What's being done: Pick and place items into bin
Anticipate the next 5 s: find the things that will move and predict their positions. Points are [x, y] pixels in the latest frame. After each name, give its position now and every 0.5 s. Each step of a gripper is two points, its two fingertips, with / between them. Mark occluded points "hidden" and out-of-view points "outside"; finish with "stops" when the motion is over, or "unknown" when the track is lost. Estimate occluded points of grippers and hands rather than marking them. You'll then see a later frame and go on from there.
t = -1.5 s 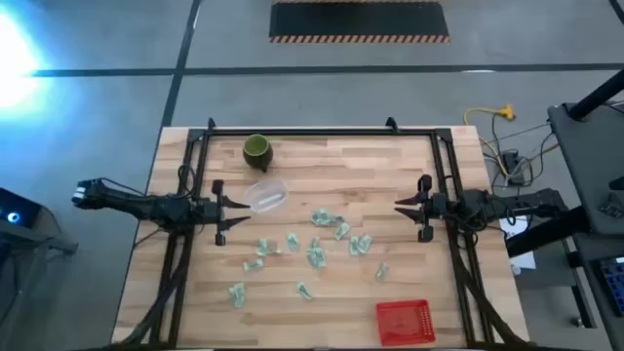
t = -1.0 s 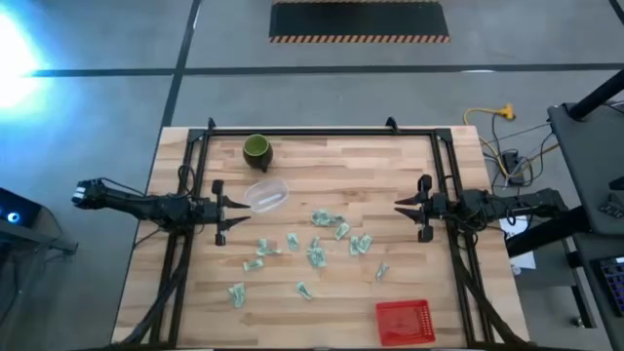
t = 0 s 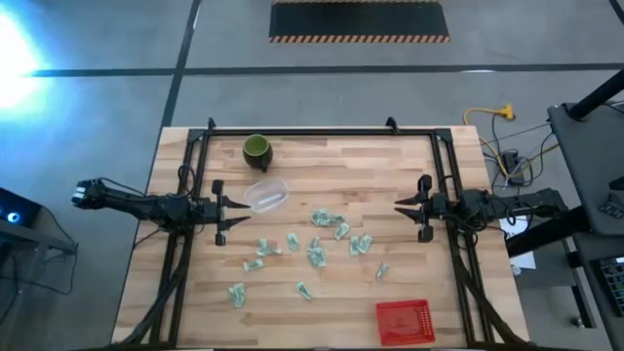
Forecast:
robot's left gripper: [252, 210]/[252, 218] [252, 210]/[252, 218] [251, 205]/[251, 213] [219, 175]/[217, 182] [233, 184]/[230, 189] [260, 250]/[257, 256] [263, 256]/[265, 263] [246, 259]/[248, 266] [251, 264]/[252, 272] [251, 261]/[253, 272] [247, 257]/[250, 271]
robot's right gripper: [394, 208]/[394, 204] [395, 206]/[394, 203] [409, 185]/[407, 183] [402, 189]/[401, 187] [402, 192]/[401, 189] [368, 198]/[367, 195] [371, 227]/[370, 223] [374, 219]/[373, 215] [367, 223]/[366, 219] stops

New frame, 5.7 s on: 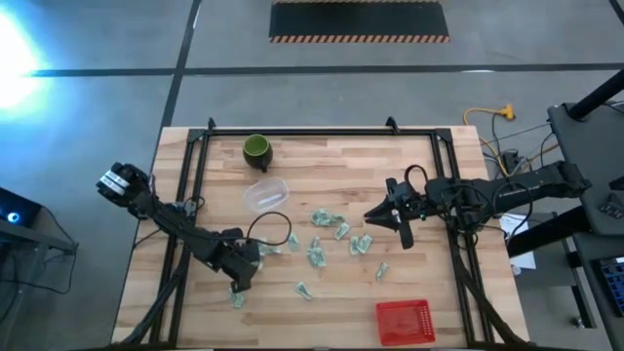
robot's left gripper: [248, 264]/[248, 265] [260, 244]/[260, 245] [253, 198]/[254, 198] [259, 194]/[261, 197] [261, 192]/[265, 200] [266, 194]/[271, 202] [267, 198]/[271, 205] [271, 201]/[276, 209] stops
robot's right gripper: [365, 221]/[364, 217] [365, 219]/[364, 215] [364, 217]/[364, 214] [365, 220]/[364, 217] [368, 231]/[368, 228] [374, 251]/[373, 247] [383, 273]/[379, 263] [380, 277]/[377, 269] [381, 276]/[379, 270] [379, 272]/[379, 272] [380, 269]/[380, 269]

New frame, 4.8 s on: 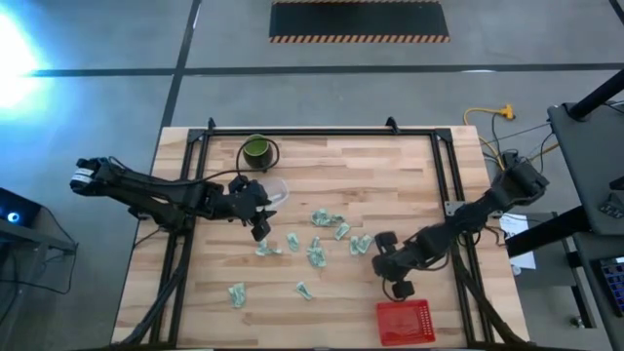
small green packet: hidden hidden [400, 317] [399, 328] stops
robot's left gripper: [271, 202]/[275, 210] [271, 203]/[275, 210] [275, 202]/[279, 209] [275, 202]/[279, 210] [274, 222]/[276, 230] [259, 241]/[259, 250] [272, 247]/[272, 256] [276, 247]/[275, 253] [278, 251]/[278, 251] [279, 217]/[279, 217] [260, 189]/[260, 189]
robot's right gripper: [380, 270]/[380, 270] [396, 288]/[396, 288] [402, 319]/[402, 319] [401, 327]/[401, 326] [395, 315]/[393, 308] [386, 264]/[386, 259] [385, 259]/[385, 252] [384, 259]/[385, 252] [385, 258]/[385, 253] stops

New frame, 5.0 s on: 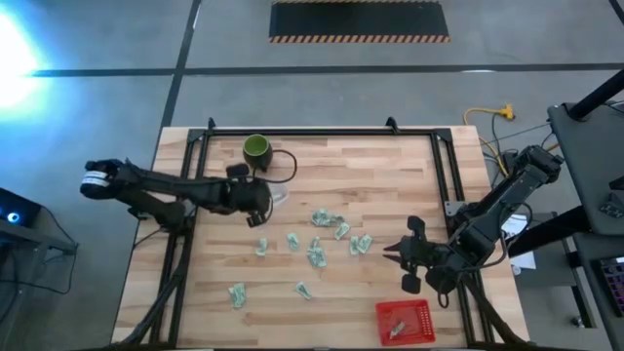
small green packet: [364, 244] [364, 244] [364, 244] hidden hidden hidden hidden hidden hidden [401, 301] [398, 316]
robot's left gripper: [260, 189]/[260, 189] [260, 184]/[263, 190] [271, 187]/[274, 194] [272, 200]/[275, 208] [273, 206]/[275, 214] [274, 206]/[277, 214] [275, 207]/[277, 215] [275, 207]/[277, 215] [276, 203]/[279, 211] stops
robot's right gripper: [383, 254]/[384, 250] [383, 254]/[383, 248] [376, 253]/[375, 245] [372, 248]/[368, 238] [370, 250]/[364, 237] [369, 249]/[365, 237] [366, 245]/[365, 240] [367, 240]/[367, 240] [392, 268]/[392, 268] [404, 303]/[404, 302] [407, 320]/[407, 319]

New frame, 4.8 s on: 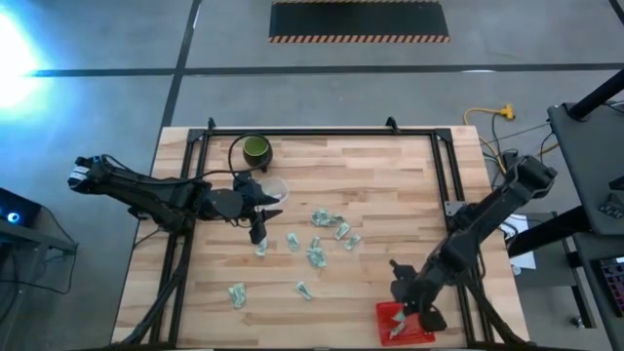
robot's left gripper: [279, 200]/[282, 208] [280, 200]/[282, 208] [268, 224]/[269, 233] [252, 234]/[256, 241] [255, 244]/[261, 249] [257, 243]/[266, 250] [261, 244]/[271, 253] [258, 244]/[268, 252] [262, 247]/[263, 248] [278, 243]/[278, 243] [282, 219]/[282, 219]
robot's right gripper: [405, 316]/[405, 316] [408, 323]/[405, 317] [389, 303]/[386, 296] [378, 277]/[377, 272] [372, 251]/[372, 245] [372, 245]/[372, 235] [371, 246]/[371, 236] [371, 246]/[370, 237] [370, 243]/[370, 236] stops

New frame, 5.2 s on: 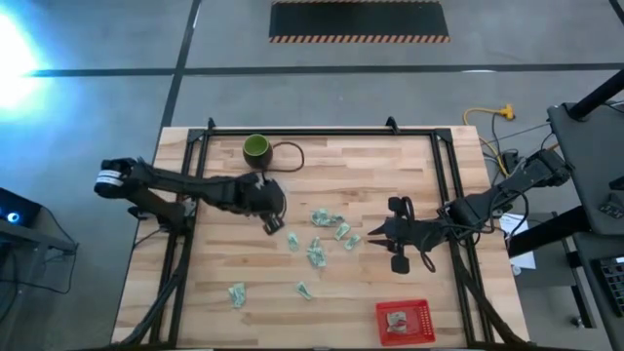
small green packet: [352, 242] [352, 242] [352, 242] [352, 242] [352, 242] [352, 242] hidden hidden hidden hidden [385, 266]
robot's left gripper: [273, 203]/[273, 203] [268, 187]/[269, 187] [267, 185]/[268, 187] [268, 191]/[270, 195] [272, 211]/[274, 215] [271, 233]/[272, 238] stops
robot's right gripper: [368, 240]/[368, 235] [367, 240]/[367, 236] [367, 240]/[367, 236] [368, 239]/[368, 235] [361, 247]/[360, 239] [356, 249]/[353, 238] [356, 249]/[354, 240] [354, 247]/[353, 242] [353, 244]/[353, 244] [355, 242]/[355, 242] [381, 264]/[381, 264]

